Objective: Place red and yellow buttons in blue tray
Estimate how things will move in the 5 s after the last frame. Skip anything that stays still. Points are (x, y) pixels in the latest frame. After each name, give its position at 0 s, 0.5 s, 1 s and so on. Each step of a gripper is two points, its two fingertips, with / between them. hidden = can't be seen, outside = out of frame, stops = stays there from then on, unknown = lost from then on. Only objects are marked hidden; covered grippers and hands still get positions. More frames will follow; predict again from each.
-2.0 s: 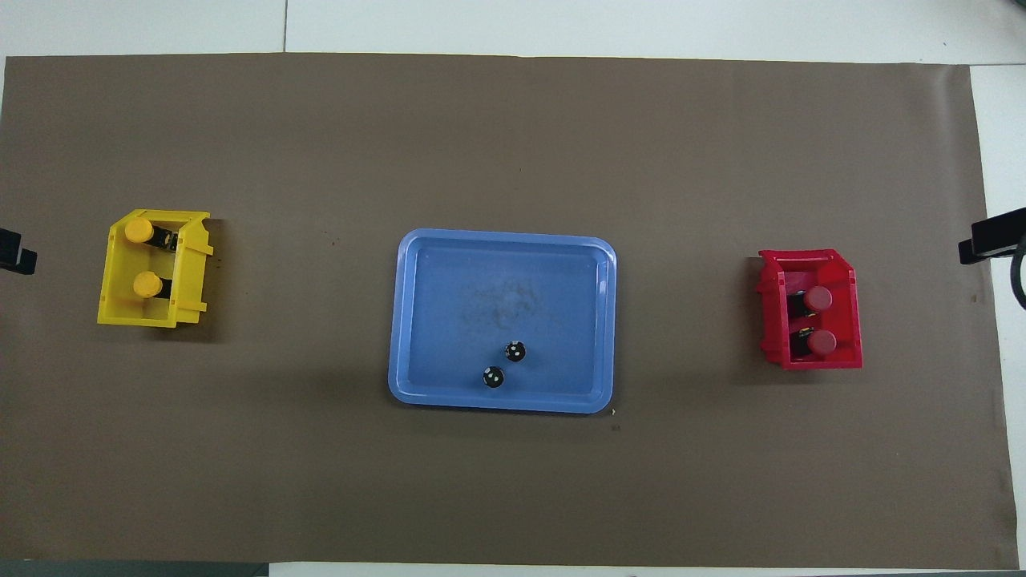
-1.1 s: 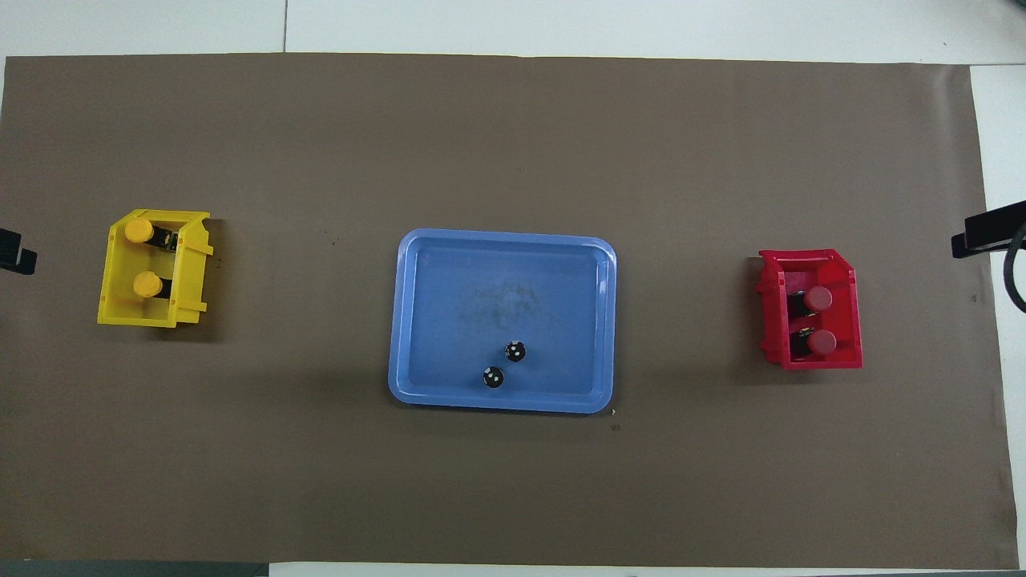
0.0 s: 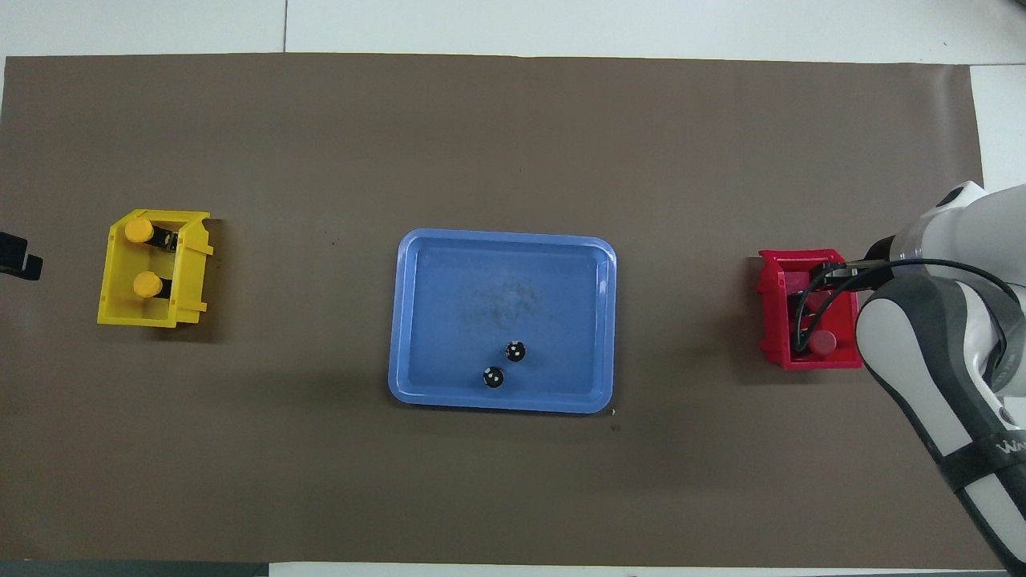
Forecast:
red button: (811, 300) (811, 300) (811, 300) (811, 300) (814, 298) (814, 269) (670, 248) hidden hidden hidden hidden
robot's left gripper: (27, 268)/outside (30, 274)/outside (31, 276)/outside (34, 282)/outside (33, 281)/outside (73, 248)/outside (133, 227)/(66, 229) (144, 226)/(99, 228) (156, 227)/(117, 239) stops
robot's right gripper: (850, 282)/(813, 283) (840, 289)/(804, 291) (835, 290)/(800, 293) (832, 294)/(799, 297) (829, 292)/(803, 295) (846, 253)/(817, 258) (689, 224)/(657, 225) (552, 274)/(523, 272) (516, 290)/(490, 288) (522, 291)/(496, 289) (537, 283)/(491, 278)

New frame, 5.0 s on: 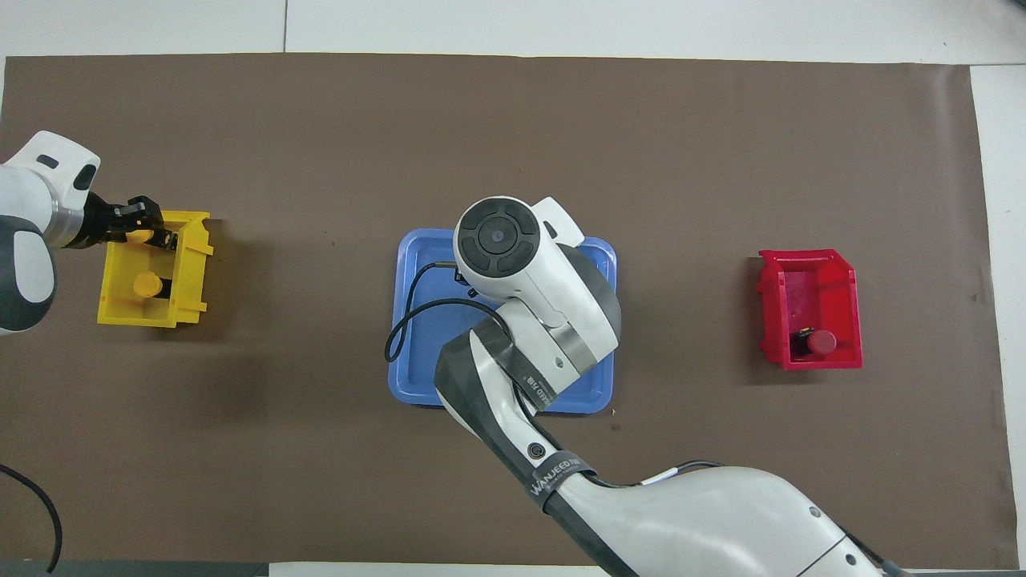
red button: (816, 341) (816, 341) (816, 341) (816, 341) (816, 341) (816, 341) (816, 341) (828, 320) (747, 267) (622, 276) hidden
yellow button: (149, 234) (151, 236) (230, 213) (369, 248) (460, 287) stops
robot's left gripper: (155, 222)/(119, 233) (146, 225)/(120, 232) (157, 179)/(126, 183) (417, 234)/(388, 235) (466, 271)/(440, 272) (470, 280)/(444, 281) (466, 282)/(409, 285) (269, 259)/(193, 255) (101, 238)/(22, 234) (150, 239)/(89, 241) (156, 263)/(112, 264)
robot's right gripper: (536, 285)/(490, 280) (683, 227)/(620, 226) (866, 297)/(804, 302) (856, 320)/(813, 323) (839, 322)/(799, 326) (840, 329)/(803, 333) (831, 335)/(803, 338) (846, 318)/(820, 321) (777, 248)/(746, 251) (613, 263)/(584, 262) (581, 288)/(554, 287)

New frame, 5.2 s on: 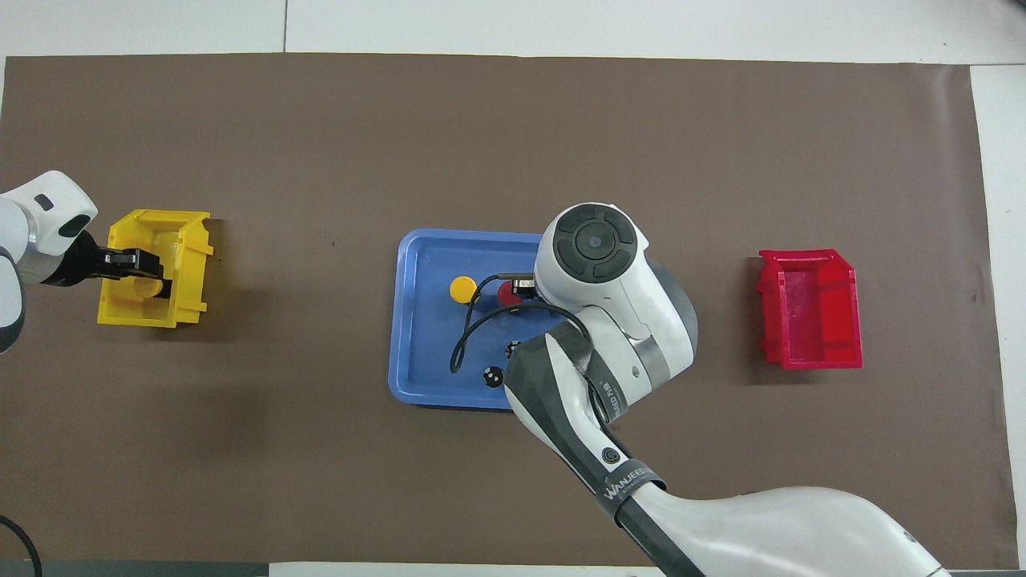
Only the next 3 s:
yellow button: (152, 285) (152, 285) (104, 254) (303, 258) (412, 286) (422, 292) (423, 292)
robot's left gripper: (156, 269)/(114, 270) (160, 282)/(126, 283) (106, 260)/(75, 258) (320, 236)/(289, 238) (424, 275)/(398, 276) (429, 281)/(404, 284) (435, 277)/(389, 283)
robot's right gripper: (571, 295)/(546, 293) (590, 286)/(543, 282) (734, 220)/(662, 206) (969, 228)/(880, 211) outside/(958, 261) outside/(953, 271) outside/(959, 273)

